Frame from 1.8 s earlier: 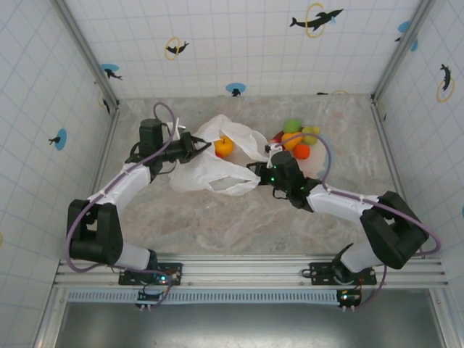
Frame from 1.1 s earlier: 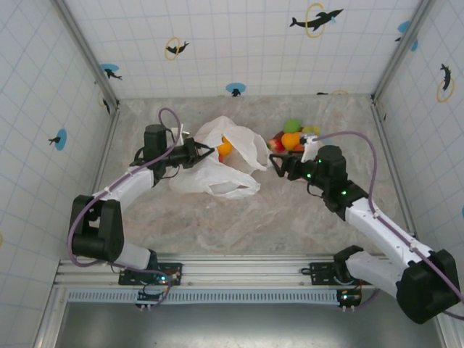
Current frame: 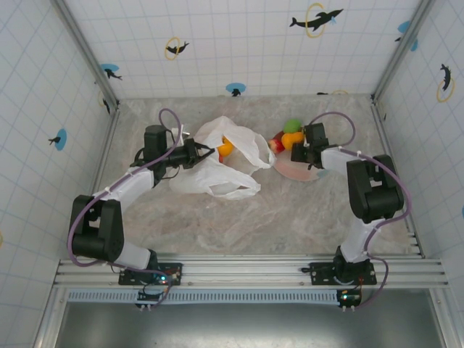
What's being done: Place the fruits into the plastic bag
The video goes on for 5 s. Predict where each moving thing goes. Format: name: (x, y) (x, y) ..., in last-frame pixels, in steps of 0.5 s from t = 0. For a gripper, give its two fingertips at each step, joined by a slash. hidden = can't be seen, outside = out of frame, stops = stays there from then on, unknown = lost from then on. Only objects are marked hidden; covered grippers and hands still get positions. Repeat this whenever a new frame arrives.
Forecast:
red-orange tangerine: hidden hidden (287, 170) (261, 164) (234, 159) hidden hidden hidden hidden hidden hidden
robot's right gripper: (293, 152)/(311, 153) (299, 152)/(312, 153) (280, 172)/(291, 170) (248, 166)/(257, 162) (228, 159)/(237, 155) (214, 170)/(225, 165) (204, 171)/(218, 168) (217, 169)/(231, 166) (241, 172)/(256, 165) (265, 160)/(281, 150) (291, 141)/(312, 146)

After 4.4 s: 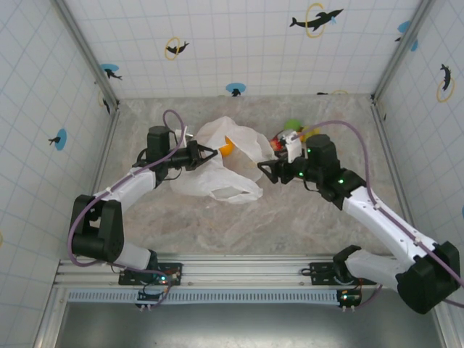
orange mango: (291, 140) (291, 140) (291, 140) (293, 139) (293, 139) (293, 139) (294, 144) (273, 156) (250, 166) (240, 163) (230, 160)
robot's right gripper: (258, 165)/(274, 155) (291, 141)/(312, 144) (285, 143)/(304, 153) (281, 138)/(299, 149) (281, 137)/(296, 147) (284, 138)/(296, 145) (288, 141)/(299, 146) (266, 180)/(277, 178) (238, 172)/(249, 168) (220, 171)/(232, 167) (211, 170)/(226, 167)

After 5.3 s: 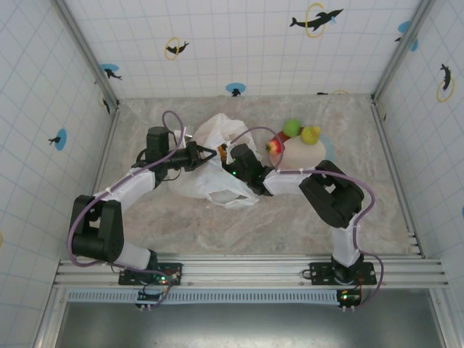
robot's right gripper: (204, 167)/(219, 165) (204, 166)/(220, 164) (203, 164)/(218, 163) (201, 166)/(212, 164) (212, 164)/(227, 159) (228, 167)/(245, 159) (250, 177)/(266, 166) (282, 160)/(302, 156) (277, 164)/(297, 153) (272, 157)/(288, 143) (268, 151)/(283, 138)

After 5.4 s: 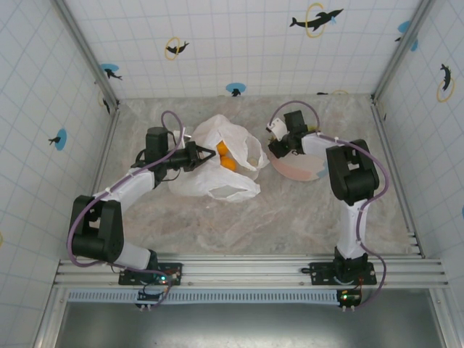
red-yellow pomegranate: (276, 146) (279, 147) (275, 158) (259, 176) (241, 168) (234, 167) (228, 165) hidden hidden hidden hidden
robot's right gripper: (270, 148)/(283, 137) (271, 149)/(282, 141) (273, 164)/(286, 157) (251, 188)/(261, 177) (231, 178)/(240, 167) (217, 175)/(226, 165) (213, 165)/(225, 161) (208, 160)/(220, 161) (198, 158)/(211, 160) (201, 162)/(216, 164) (223, 166)/(238, 163)

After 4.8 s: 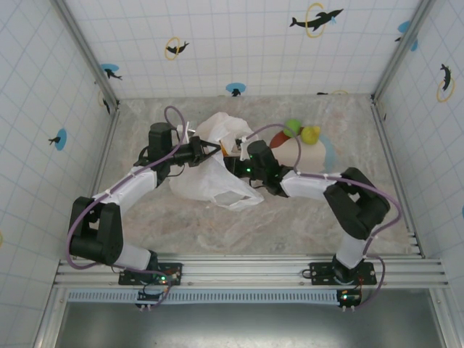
yellow-green pear: (310, 135) (310, 135) (310, 135) (310, 135) (310, 135) (310, 135) (310, 135) (308, 137) (304, 144) (286, 153) (260, 163)
robot's right gripper: (213, 163)/(228, 163) (234, 161)/(250, 155) (261, 147)/(277, 141) (303, 135)/(326, 137) (303, 131)/(327, 133) (301, 133)/(323, 134) (300, 133)/(320, 134) (301, 136)/(318, 137) (306, 136)/(321, 138) (274, 175)/(288, 172) (246, 185)/(256, 179)

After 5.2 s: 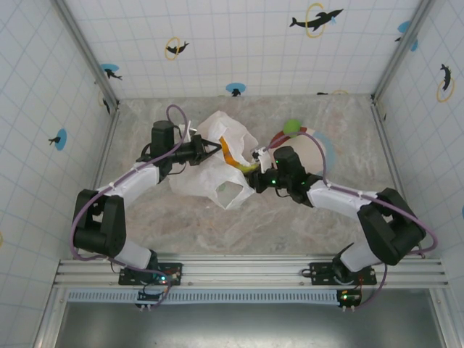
orange mango: (231, 161) hidden hidden hidden hidden hidden hidden hidden (236, 168) (235, 173) (235, 175)
yellow-green pear: (248, 168) (234, 161) hidden hidden hidden hidden (234, 183) (233, 184) stops
yellow-orange apple: (223, 146) (223, 145) (224, 144) (225, 144) (225, 143) (225, 144) (225, 145) (229, 147) (237, 149) (236, 152) (236, 154)
robot's left gripper: (221, 147)/(221, 147) (221, 145)/(221, 145) (221, 144)/(221, 144) (221, 144)/(221, 144) (221, 144)/(221, 144) (223, 145)/(223, 145) (223, 145)/(223, 145) (219, 143)/(219, 143) (219, 146)/(219, 146) (215, 143)/(215, 143) (209, 138)/(209, 138)
robot's right gripper: (235, 179)/(245, 173) (221, 170)/(232, 165) (211, 161)/(222, 159) (202, 154)/(215, 154) (201, 157)/(217, 156) (209, 154)/(226, 152) (216, 158)/(234, 154) (235, 171)/(252, 164) (256, 170)/(270, 163) (244, 187)/(254, 179) (258, 189)/(268, 177)

